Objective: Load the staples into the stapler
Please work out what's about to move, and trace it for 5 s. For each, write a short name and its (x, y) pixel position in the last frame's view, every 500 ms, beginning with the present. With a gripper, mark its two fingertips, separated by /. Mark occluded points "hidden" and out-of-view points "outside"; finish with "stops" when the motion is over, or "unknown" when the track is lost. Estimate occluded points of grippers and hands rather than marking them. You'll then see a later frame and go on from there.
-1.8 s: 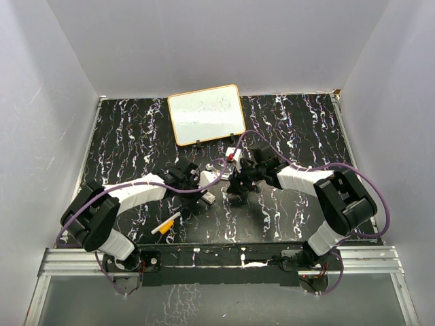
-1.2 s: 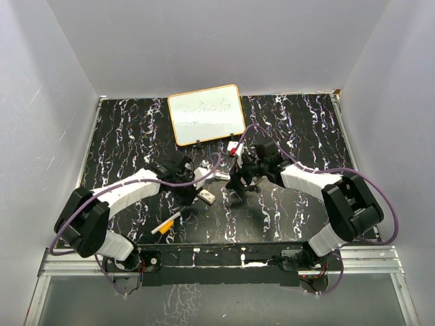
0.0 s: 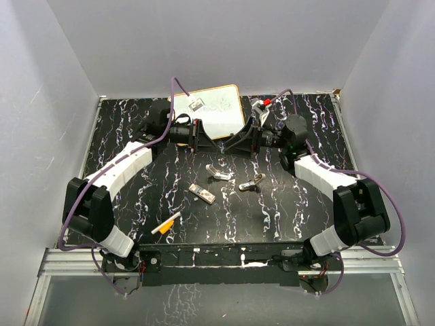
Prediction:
robot's left gripper: (221, 151)/(221, 152) (221, 152)/(222, 152) (221, 151)/(222, 152) (221, 153)/(221, 153) (221, 152)/(222, 153) (221, 153)/(221, 154) (216, 155)/(219, 158) (198, 157)/(208, 166) (207, 162)/(208, 176) (212, 167)/(211, 173) (213, 170)/(212, 175)
robot's right gripper: (224, 150)/(225, 143) (223, 149)/(223, 144) (222, 149)/(222, 145) (222, 148)/(222, 145) (222, 147)/(222, 145) (221, 148)/(222, 147) (229, 144)/(230, 143) (244, 147)/(246, 146) (249, 150)/(250, 148) (250, 152)/(252, 150) (251, 152)/(252, 150)

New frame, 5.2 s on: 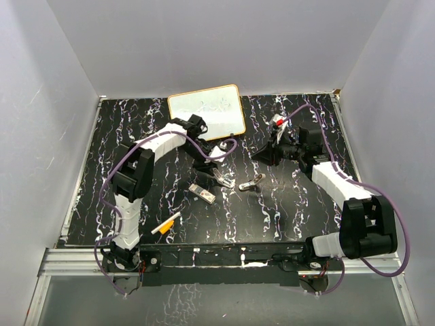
robot's left gripper: (217, 172)/(215, 176) (223, 172)/(215, 185) (204, 154)/(198, 172) (191, 153)/(192, 171) (186, 149)/(190, 166) (184, 149)/(188, 166) stops
robot's right gripper: (252, 156)/(253, 154) (248, 167)/(250, 165) (233, 172)/(235, 170) (225, 176)/(227, 174) (227, 182)/(229, 179) stops

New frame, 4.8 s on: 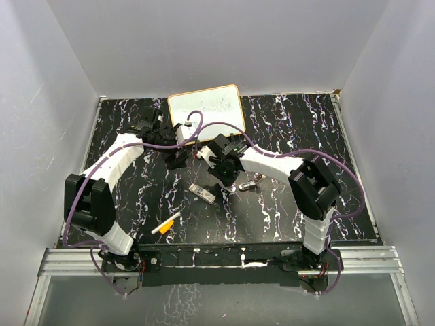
robot's left gripper: (182, 149)/(186, 166) (182, 148)/(186, 166) (182, 148)/(186, 166) (181, 148)/(186, 166) (181, 149)/(185, 167) (181, 149)/(185, 167) (181, 149)/(185, 167) (183, 167)/(185, 182) (189, 195)/(192, 208) (192, 195)/(196, 207) (195, 196)/(197, 203)
robot's right gripper: (226, 185)/(228, 182) (224, 182)/(226, 179) (225, 183)/(226, 180) (225, 183)/(226, 181) (225, 184)/(227, 181) (227, 186)/(228, 183) (226, 188)/(229, 182) (230, 175)/(235, 165) (249, 170)/(257, 162) (255, 163)/(263, 155) (255, 164)/(264, 156)

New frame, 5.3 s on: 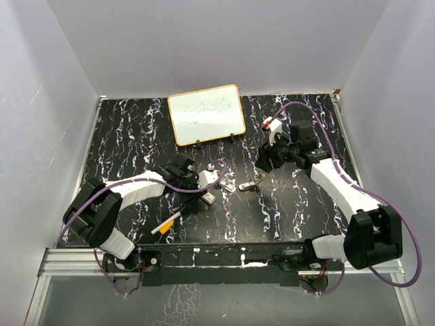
robot's left gripper: (196, 197)/(197, 202) (195, 199)/(195, 202) (204, 189)/(204, 191) (220, 150)/(220, 152) (226, 151)/(226, 153) (227, 150)/(227, 151) (226, 153)/(226, 154) (225, 154)/(226, 155) stops
robot's right gripper: (255, 164)/(263, 156) (254, 164)/(262, 156) (247, 164)/(252, 155) (236, 153)/(238, 144) (229, 154)/(229, 145) (230, 151)/(231, 140) (229, 155)/(229, 147) (226, 155)/(226, 151) stops

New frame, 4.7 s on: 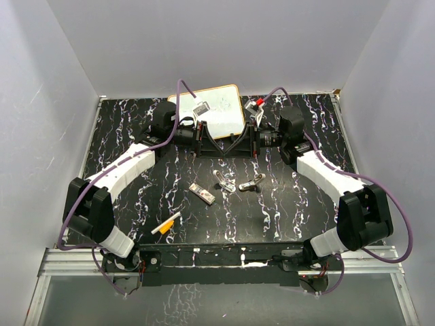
small beige stapler: (252, 183) (252, 183) (252, 183) (252, 183) (252, 183) (252, 183) (252, 183) (254, 185) (258, 192) stops
robot's left gripper: (225, 155)/(225, 157) (225, 155)/(226, 158) (225, 155)/(226, 159) (224, 155)/(225, 159) (219, 159)/(222, 168) (234, 180)/(235, 194) (243, 177)/(244, 192) (248, 188)/(248, 202) (255, 203)/(254, 217) (257, 209)/(255, 222) (225, 181)/(227, 196)
robot's right gripper: (224, 154)/(224, 153) (224, 154)/(224, 153) (225, 155)/(225, 154) (228, 155)/(227, 153) (241, 150)/(242, 149) (279, 147)/(282, 146) (284, 146)/(286, 146) (287, 146)/(289, 146) (287, 152)/(289, 151) (286, 162)/(288, 161) (269, 176)/(272, 174)

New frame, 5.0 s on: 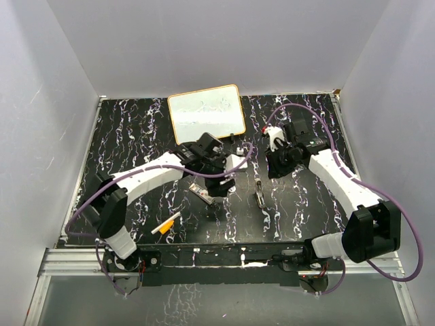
small beige stapler: (259, 194) (259, 194) (259, 194) (259, 194) (259, 194) (259, 192) (248, 182) (243, 176) stops
robot's left gripper: (225, 182)/(227, 197) (242, 182)/(247, 192) (257, 171)/(252, 186) (266, 180)/(255, 192) (263, 187)/(254, 195) (257, 188)/(253, 192) (245, 172)/(242, 176) (241, 171)/(236, 176) (245, 167)/(235, 177) (207, 135)/(205, 152) (186, 132)/(193, 148)
robot's right gripper: (269, 176)/(272, 174) (279, 167)/(282, 165) (293, 165)/(296, 164) (297, 164)/(300, 163) (296, 163)/(299, 163) (296, 163)/(299, 163) (295, 163)/(298, 163) (295, 163)/(298, 163) (294, 164)/(296, 163) (272, 167)/(274, 165) (253, 171)/(255, 170)

